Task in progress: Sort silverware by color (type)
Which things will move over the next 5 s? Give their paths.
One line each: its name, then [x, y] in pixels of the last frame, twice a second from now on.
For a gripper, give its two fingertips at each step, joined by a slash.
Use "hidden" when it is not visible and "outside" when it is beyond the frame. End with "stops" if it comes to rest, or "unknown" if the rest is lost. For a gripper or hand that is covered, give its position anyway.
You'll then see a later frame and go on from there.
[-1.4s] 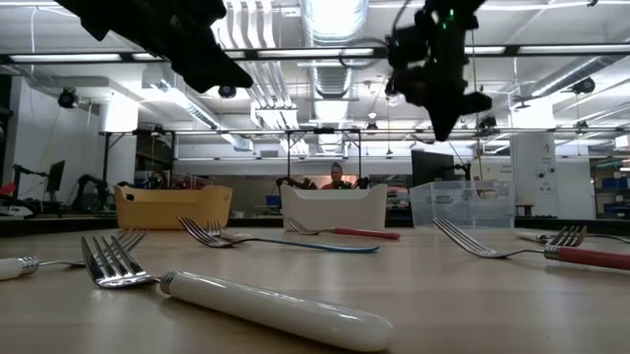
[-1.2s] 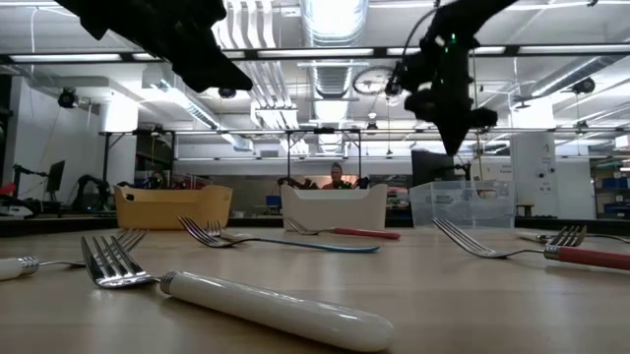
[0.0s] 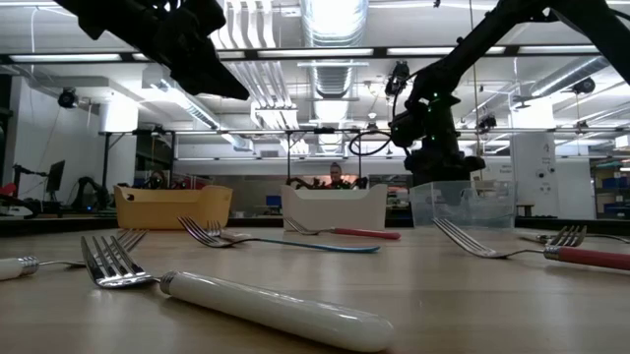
white-handled fork: [225, 234] [225, 234] [225, 234] [225, 234] [225, 234] [225, 234] [225, 234] [225, 234] [222, 235] [214, 202] [219, 162]
robot's left gripper: [246, 98]/[245, 97] [240, 111]/[239, 110] [230, 123]/[229, 121] [217, 146]/[218, 144] [211, 181]/[214, 177] [238, 199]/[242, 196] [217, 208]/[223, 208] [216, 224]/[231, 226] [216, 237]/[230, 239] [221, 233]/[222, 233] [240, 153]/[240, 153]
robot's right gripper: [453, 207]/[458, 207] [420, 174]/[426, 175] [387, 104]/[389, 107] [407, 119]/[408, 123] [420, 143]/[421, 145] [429, 158]/[430, 158] [429, 152]/[430, 152] [430, 148]/[432, 148] [430, 148]/[432, 148] [430, 148]/[431, 148] [414, 138]/[415, 138]

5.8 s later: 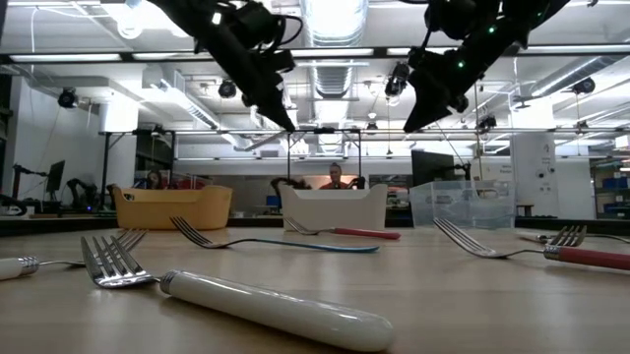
white-handled fork: [276, 138] [302, 164] [315, 186] [318, 192] [318, 193] [319, 197] [319, 198] [318, 200] [315, 201] [311, 203] hidden
robot's left gripper: [292, 130]/[292, 130] [317, 158]/[317, 158] [324, 187]/[324, 187] [324, 188]/[324, 188] [324, 184]/[327, 183] [320, 196]/[328, 194] [323, 196]/[332, 193] [318, 202]/[327, 200] [317, 205]/[326, 203] [313, 209]/[323, 207] [316, 212]/[319, 211]
robot's right gripper: [405, 133]/[407, 133] [414, 136]/[417, 136] [417, 138]/[419, 138] [418, 139]/[421, 139] [420, 141]/[423, 141] [422, 142]/[424, 142] [423, 143]/[425, 143] [427, 151]/[430, 151] [430, 155]/[432, 154] stops

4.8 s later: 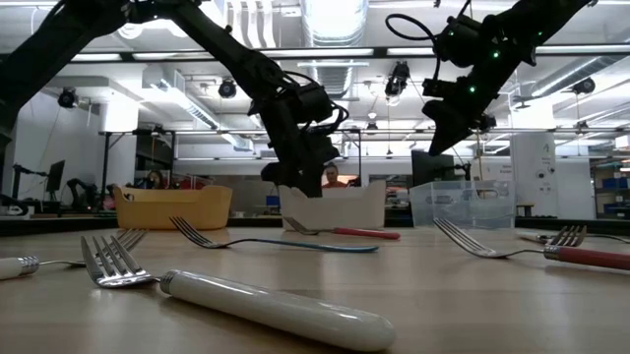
dark-handled metal fork: [592, 236] [592, 236] [592, 236] [592, 236] [592, 236] [592, 236] [592, 236] [592, 236] [567, 216] [499, 166] [431, 116]
robot's left gripper: [313, 211]/[319, 209] [320, 204]/[323, 204] [327, 188]/[327, 188] [324, 184]/[326, 184] [344, 154]/[345, 151] [338, 106]/[339, 101] [317, 86]/[317, 80] [310, 88]/[310, 83] [313, 86]/[313, 81] [317, 91]/[317, 85] [332, 98]/[333, 81]
robot's right gripper: [431, 156]/[433, 156] [431, 156]/[433, 156] [431, 157]/[434, 156] [425, 155]/[428, 157] [426, 154]/[430, 157] [499, 176]/[504, 177] [562, 208]/[571, 207] [576, 250]/[594, 248] [578, 240]/[579, 239] [497, 157]/[497, 157] [417, 114]/[417, 114]

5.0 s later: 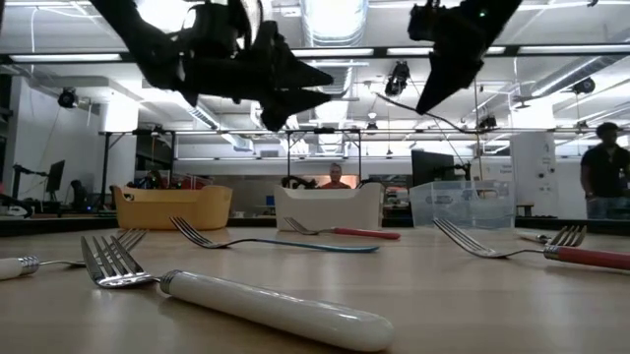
dark-handled metal fork: [431, 116] [420, 130] [413, 137] [411, 136] [405, 118] [388, 92] [370, 67] [367, 61] [367, 58] [368, 57] [375, 65]
robot's left gripper: [332, 98]/[333, 81] [364, 131]/[367, 114] [380, 152]/[385, 137] [384, 149]/[384, 148] [386, 128]/[386, 128] [373, 108]/[373, 108] [365, 79]/[365, 79] [355, 76]/[355, 76] [357, 72]/[357, 72] [356, 76]/[356, 76] [356, 82]/[358, 81]
robot's right gripper: [417, 114]/[417, 114] [408, 136]/[408, 135] [405, 144]/[404, 144] [403, 145]/[402, 144] [405, 127]/[401, 123] [413, 63]/[415, 61] [414, 50]/[420, 56] [393, 40]/[403, 56] [371, 48]/[382, 60] [358, 53]/[362, 57] [362, 55]/[362, 55]

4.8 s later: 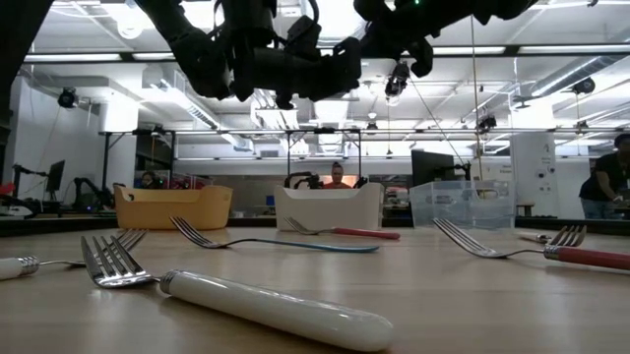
dark-handled metal fork: [367, 55] [387, 79] [406, 108] [423, 145] [439, 182] [449, 205] [449, 209] [449, 213] [450, 215] stops
robot's left gripper: [357, 81]/[357, 81] [350, 79]/[358, 75] [309, 60]/[314, 57] [273, 61]/[278, 59] [272, 61]/[277, 58] [272, 64]/[277, 61] [272, 65]/[277, 63] [272, 66]/[277, 64] stops
robot's right gripper: [356, 55]/[357, 55] [376, 72]/[377, 73] [404, 132]/[404, 132] [447, 174]/[447, 174] [454, 195]/[455, 195] [455, 200]/[456, 200] [453, 201]/[454, 201] [449, 202]/[450, 202] [445, 203]/[446, 203] [446, 202]/[448, 202] [439, 195]/[449, 196]

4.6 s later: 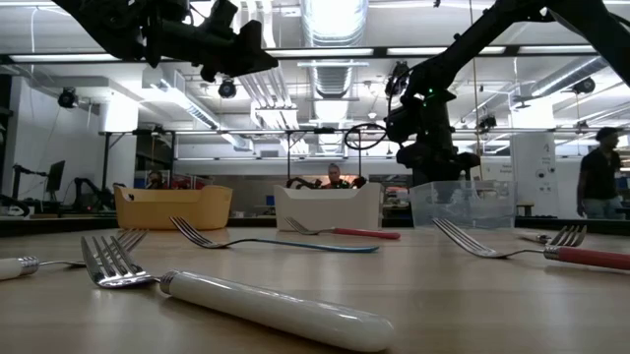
blue-handled fork: [273, 241] [273, 241] [273, 241] [273, 241] [273, 241] [273, 241] [272, 241] [277, 226] [321, 162] [378, 123] [404, 135]
robot's left gripper: [272, 66]/[277, 63] [273, 81]/[278, 79] [266, 128]/[267, 124] [257, 142]/[255, 138] [251, 125]/[247, 118] [245, 69]/[243, 61] [236, 43]/[234, 34] [244, 21]/[245, 16] [238, 21]/[239, 20] [236, 32]/[237, 33] [230, 43]/[232, 45]
robot's right gripper: [446, 202]/[449, 202] [435, 186]/[445, 187] [399, 129]/[406, 133] [367, 91]/[371, 100] [319, 87]/[321, 97] [261, 173]/[267, 178] [248, 255]/[255, 253] [252, 253]/[253, 252] [301, 157]/[301, 157] [368, 129]/[368, 130] [400, 150]/[401, 150]

